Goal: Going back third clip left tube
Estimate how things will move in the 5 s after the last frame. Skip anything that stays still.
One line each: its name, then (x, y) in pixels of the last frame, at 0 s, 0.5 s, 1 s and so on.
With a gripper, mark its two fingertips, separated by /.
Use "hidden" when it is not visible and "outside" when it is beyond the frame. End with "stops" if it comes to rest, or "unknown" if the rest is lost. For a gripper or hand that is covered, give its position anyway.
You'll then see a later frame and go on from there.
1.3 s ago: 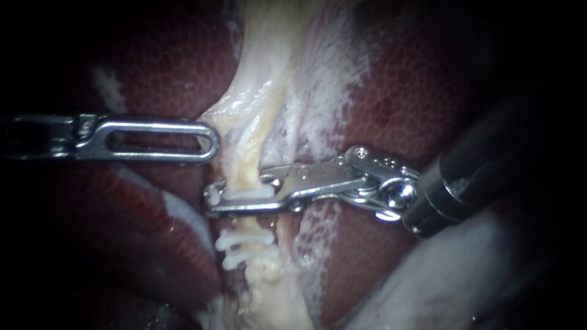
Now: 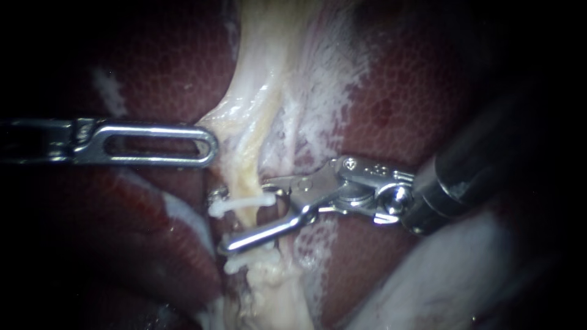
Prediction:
white surgical clip: (241, 203) (233, 204) (221, 203) (217, 203) (218, 203) (221, 199) (232, 199) (242, 200) stops
yellowish tube (cystic duct): (247, 188) (238, 190) (231, 188) (229, 188) (232, 188) (235, 188) (242, 186) (248, 185) (250, 186) stops
right gripper: (209, 195)/(221, 249) (201, 192)/(215, 250) (192, 192)/(205, 253) (189, 192)/(202, 253) (192, 192)/(204, 248) (198, 191)/(209, 240) (205, 199)/(216, 244) (224, 195)/(236, 243) (270, 169)/(280, 224) (325, 153)/(336, 211) (352, 147)/(363, 208)

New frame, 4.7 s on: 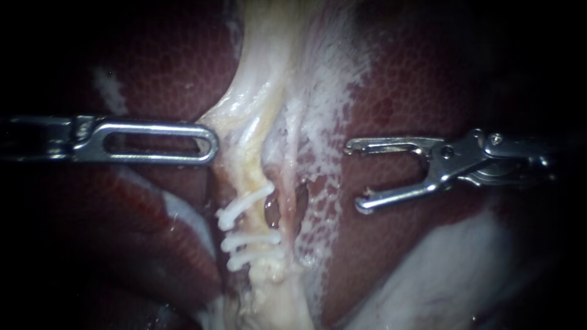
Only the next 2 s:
white surgical clip: (244, 204) (246, 202) (257, 201) (267, 202) (270, 202)
yellowish tube (cystic duct): (251, 188) (254, 186) (265, 187) (274, 188) (277, 188)
left gripper: (217, 145)/(214, 141) (220, 142)/(216, 138) (236, 149)/(232, 145) (250, 154)/(245, 151) (255, 155)/(250, 151)
right gripper: (347, 147)/(358, 206) (355, 148)/(367, 210) (359, 150)/(371, 212) stops

